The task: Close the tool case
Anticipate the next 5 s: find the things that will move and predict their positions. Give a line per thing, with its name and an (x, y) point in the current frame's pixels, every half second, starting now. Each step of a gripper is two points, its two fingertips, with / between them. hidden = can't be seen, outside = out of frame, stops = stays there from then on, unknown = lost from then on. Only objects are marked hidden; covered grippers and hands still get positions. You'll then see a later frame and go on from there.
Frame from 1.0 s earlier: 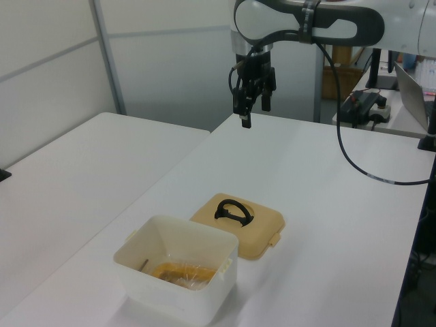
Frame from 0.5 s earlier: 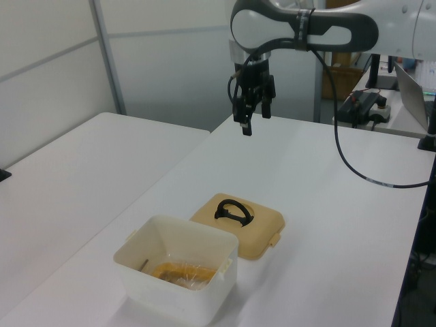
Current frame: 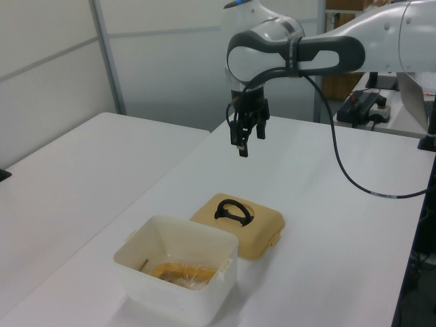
tan lid with black handle: (236, 225) (236, 225) (236, 225) (236, 225) (236, 224) (235, 222) (233, 190) (220, 183) (201, 204) (192, 224) (184, 234)
gripper: (262, 139)/(245, 156) (252, 165)/(236, 183) (240, 189)/(225, 208) (240, 199)/(226, 215) (236, 206)/(231, 212) (235, 205)/(233, 207) (237, 168)/(235, 170) (225, 160)/(223, 162) (205, 180)/(203, 182) (194, 198)/(192, 201) (189, 210)/(187, 213)

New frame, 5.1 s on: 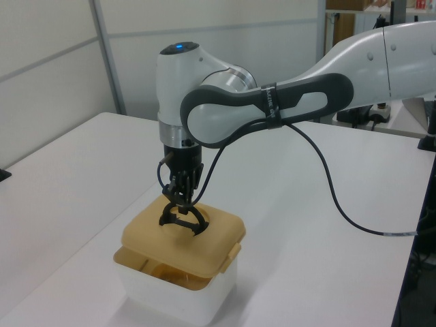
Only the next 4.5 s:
tan lid with black handle: (183, 236) (176, 235) (180, 247) stops
gripper: (186, 210)/(184, 212) (180, 209)/(178, 211) (180, 210)/(171, 220) (186, 203)/(167, 225) (193, 192)/(173, 215) (238, 151)/(222, 171) (254, 132)/(238, 150) (256, 127)/(240, 146) (255, 128)/(239, 147) (253, 125)/(237, 143)

